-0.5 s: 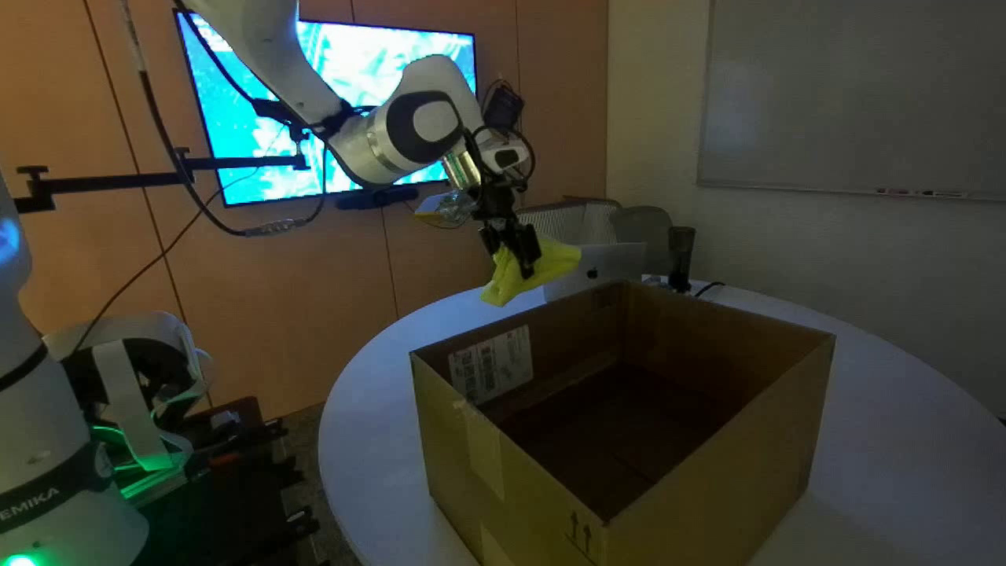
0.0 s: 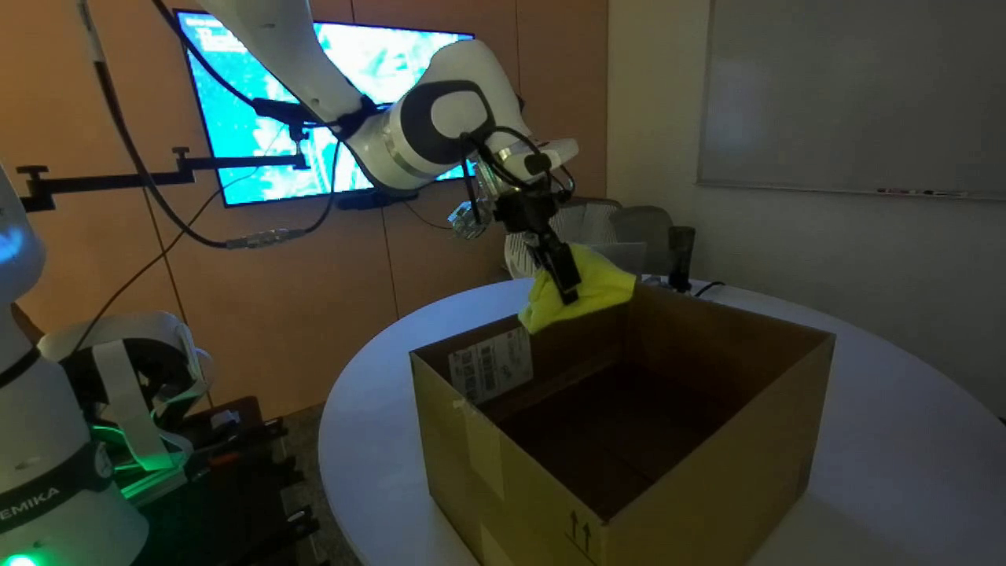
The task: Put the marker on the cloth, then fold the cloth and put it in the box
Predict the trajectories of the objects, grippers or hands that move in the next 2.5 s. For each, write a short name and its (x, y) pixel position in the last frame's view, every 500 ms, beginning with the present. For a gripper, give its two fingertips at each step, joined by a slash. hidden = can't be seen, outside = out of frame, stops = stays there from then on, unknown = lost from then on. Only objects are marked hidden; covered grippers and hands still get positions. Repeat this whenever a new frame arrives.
yellow cloth: (575, 291) (581, 373) (591, 433) (595, 468) (594, 478) (594, 478)
gripper: (574, 303)/(569, 300) (580, 390)/(576, 385) (582, 434)/(576, 422) (599, 402)/(583, 382) (568, 298)/(549, 295) (462, 227)/(447, 229)

